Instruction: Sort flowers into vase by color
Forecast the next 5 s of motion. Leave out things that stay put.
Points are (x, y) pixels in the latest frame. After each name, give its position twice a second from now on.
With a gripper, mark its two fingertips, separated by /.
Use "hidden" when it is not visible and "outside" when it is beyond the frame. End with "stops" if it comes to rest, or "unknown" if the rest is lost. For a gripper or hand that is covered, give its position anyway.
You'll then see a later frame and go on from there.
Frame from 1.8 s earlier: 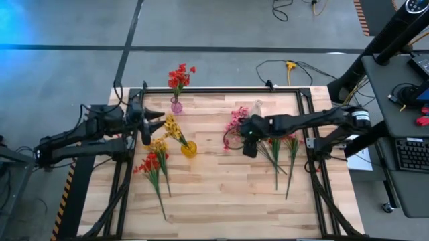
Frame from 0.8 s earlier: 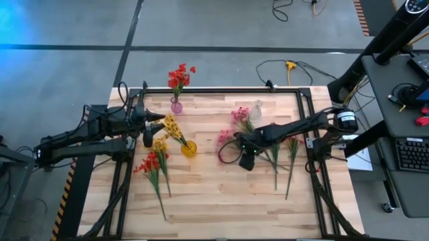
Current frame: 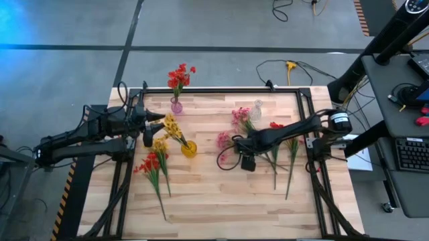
pink flower sprig: (243, 150) (244, 148) (243, 147) (239, 139) (242, 118) (248, 96) (254, 73) (260, 64) (266, 59) (270, 57) (261, 61)
robot's right gripper: (245, 158)/(247, 148) (245, 154)/(247, 146) (246, 149)/(246, 149) (244, 142)/(244, 142) (242, 130)/(242, 130) (239, 108)/(239, 107) (245, 84)/(245, 84) (263, 68)/(263, 68) (262, 69)/(262, 69) (265, 66)/(265, 66) (258, 71)/(258, 71)

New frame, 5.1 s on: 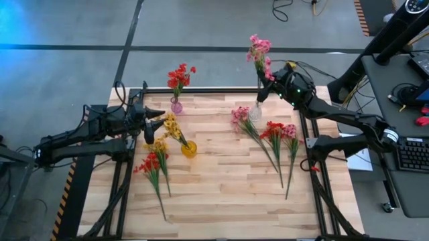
pink flower sprig: (259, 62) (255, 72) (255, 76) (256, 79) (257, 81) (255, 80) stops
robot's left gripper: (165, 113)/(168, 120) (165, 113)/(168, 120) (165, 113)/(168, 120) (165, 116)/(168, 121) (164, 117)/(167, 122) (162, 121)/(165, 126) (160, 121)/(163, 125) (150, 111)/(153, 116) (146, 111)/(151, 114) (151, 127)/(156, 130) (156, 133)/(161, 137)
robot's right gripper: (257, 72)/(257, 71) (255, 74)/(258, 72) (256, 77)/(260, 73) (261, 81)/(266, 76) (261, 85)/(268, 80) (266, 91)/(274, 87) (267, 95)/(274, 91) (266, 96)/(273, 91) (263, 109)/(269, 104) (262, 132)/(266, 127) (260, 142)/(265, 136)

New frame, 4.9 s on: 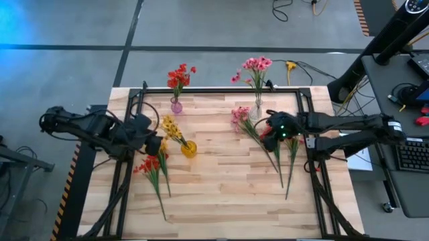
pink flower sprig: (251, 131) (251, 131) (251, 131) (250, 132) (247, 132) (238, 121) (232, 105) (250, 93) (268, 80) (279, 72) (279, 73)
robot's left gripper: (157, 133)/(162, 138) (150, 126)/(156, 131) (151, 124)/(156, 130) (150, 124)/(156, 129) (150, 124)/(156, 130) (150, 124)/(156, 130) (150, 124)/(156, 130) (152, 125)/(157, 131) (149, 127)/(154, 133) (146, 123)/(151, 128) (145, 120)/(151, 126)
robot's right gripper: (261, 141)/(266, 136) (256, 140)/(262, 133) (253, 138)/(258, 131) (250, 137)/(255, 131) (252, 134)/(252, 134) (240, 129)/(240, 129) (231, 112)/(231, 112) (240, 94)/(240, 94) (261, 83)/(261, 83) (265, 78)/(265, 78) (270, 76)/(270, 76)

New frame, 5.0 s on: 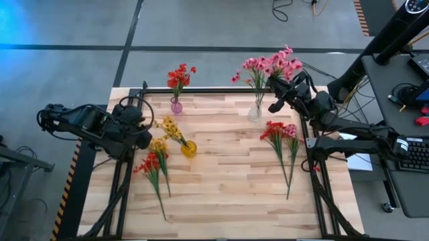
pink flower sprig: (279, 73) (275, 72) (273, 72) (270, 73) (264, 75) (260, 78) (258, 80) stops
robot's right gripper: (270, 76)/(270, 76) (266, 76)/(266, 76) (264, 77)/(264, 77) (263, 78)/(263, 78) (258, 80)/(258, 80) (256, 82)/(256, 82) (255, 84)/(255, 84) (254, 86)/(258, 82) (255, 93)/(261, 86) (253, 97)/(258, 91) (253, 93)/(257, 88)

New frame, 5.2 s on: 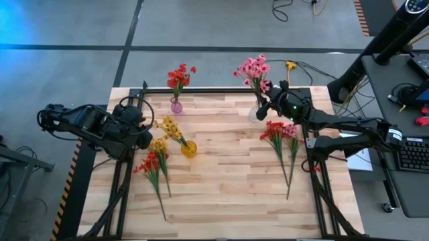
robot's left gripper: (146, 120)/(151, 126) (146, 120)/(151, 126) (146, 120)/(151, 126) (146, 120)/(151, 126) (146, 120)/(151, 126) (146, 120)/(151, 126) (146, 120)/(151, 126) (146, 120)/(151, 126) (146, 125)/(152, 130) (144, 146)/(150, 150) (136, 175)/(144, 177)
robot's right gripper: (254, 92)/(257, 89) (256, 91)/(256, 90) (257, 94)/(257, 94) (257, 97)/(257, 97) (258, 99)/(258, 99) (258, 102)/(259, 101) (257, 104)/(260, 99) (257, 105)/(262, 100) (259, 108)/(263, 102) (258, 112)/(262, 106) (258, 115)/(261, 108)

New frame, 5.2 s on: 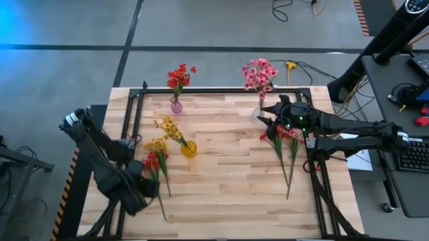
red flower sprig: (152, 177) (152, 177) (152, 177) (152, 177) (153, 177) (153, 179) (159, 182) (176, 183) (192, 183) (205, 177) (216, 168)
yellow flower sprig: (160, 159) (160, 159) (160, 159) (160, 159) (163, 160) (167, 165) (169, 173) (173, 178) (177, 183) stops
robot's left gripper: (137, 184)/(145, 186) (144, 190)/(155, 191) (148, 189)/(159, 190) (151, 190)/(160, 191) (154, 190)/(155, 190) (150, 191)/(150, 191) (141, 198)/(142, 198) (142, 204)/(142, 204) (174, 192)/(174, 193) (198, 168)/(198, 168) (212, 165)/(212, 165)
robot's right gripper: (257, 116)/(260, 109) (256, 120)/(259, 113) (256, 121)/(258, 114) (256, 122)/(259, 114) (256, 122)/(259, 114) (256, 122)/(259, 114) (256, 122)/(259, 114) (255, 127)/(256, 119) (253, 135)/(252, 126) (253, 138)/(251, 129) (244, 152)/(241, 143)

